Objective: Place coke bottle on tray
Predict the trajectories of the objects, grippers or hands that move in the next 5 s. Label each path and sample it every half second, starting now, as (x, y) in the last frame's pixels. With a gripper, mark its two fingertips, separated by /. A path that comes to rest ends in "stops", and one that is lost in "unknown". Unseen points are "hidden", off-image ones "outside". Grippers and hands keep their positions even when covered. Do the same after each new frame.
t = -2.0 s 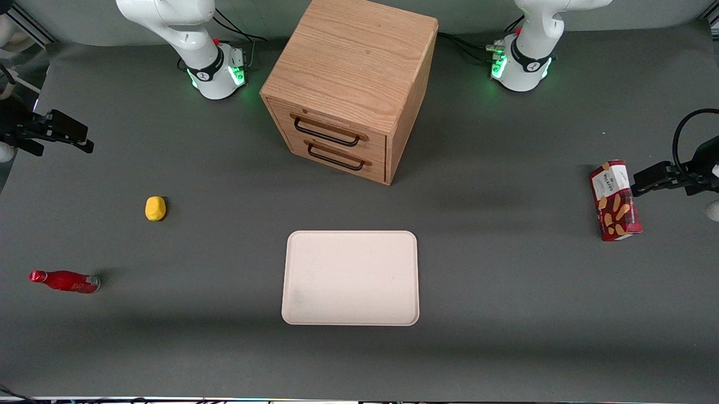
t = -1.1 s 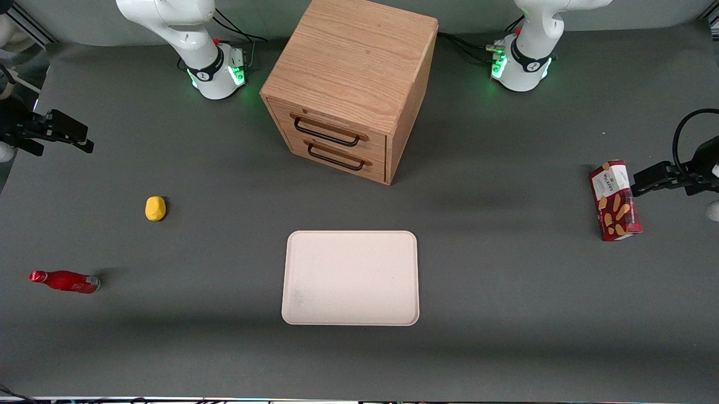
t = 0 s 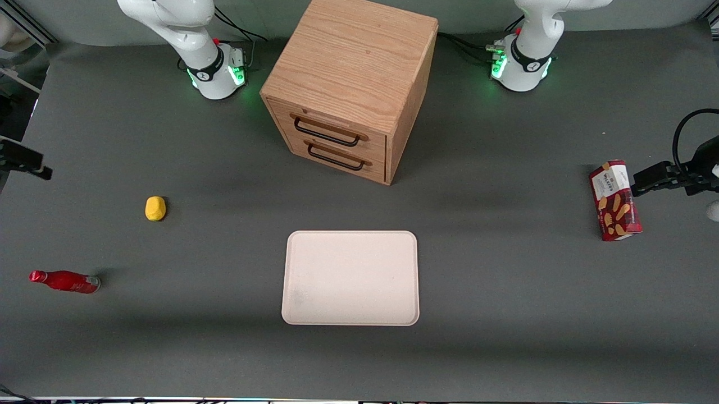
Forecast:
gripper: (3, 181)/(50, 177) outside outside outside outside outside/(18, 262) outside/(38, 267) (18, 283)/(53, 266) (24, 287)/(59, 269) (28, 288)/(62, 271) (38, 286)/(57, 276)

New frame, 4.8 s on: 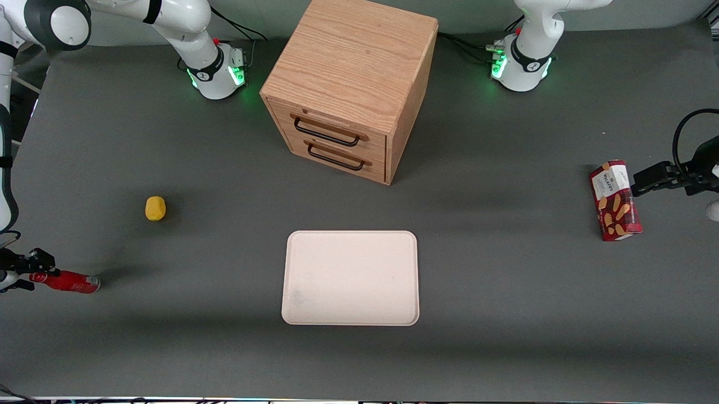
red coke bottle: (67, 282) (66, 282) (61, 281) (27, 260) (29, 249) (31, 237) (34, 226) (151, 219) (236, 219) (274, 236) (288, 262)
gripper: (34, 287)/(59, 274) (42, 285)/(53, 278) (35, 284)/(47, 277) outside/(5, 254) outside outside outside/(14, 214) (125, 216)/(141, 208) (223, 214)/(238, 210) (258, 236)/(272, 234) (274, 263)/(287, 262)

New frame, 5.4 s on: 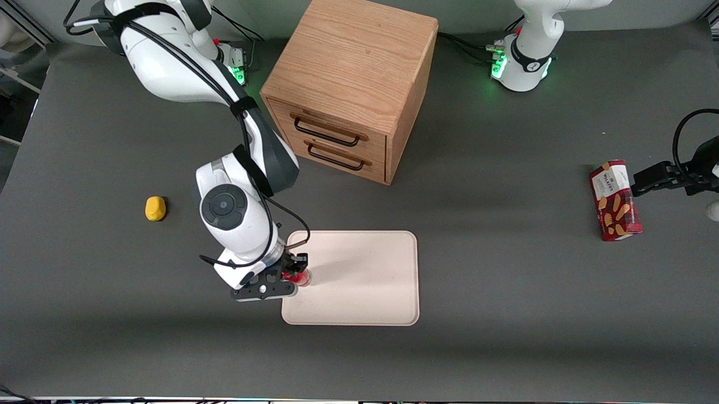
gripper: (282, 275)/(294, 274) (280, 278)/(291, 277) (274, 278)/(297, 277) (262, 272)/(299, 271) (235, 229)/(276, 229) (192, 178)/(238, 179) (98, 181)/(146, 179) (47, 173)/(95, 169) (50, 183)/(95, 179) (37, 182)/(82, 179) (38, 182)/(84, 178)

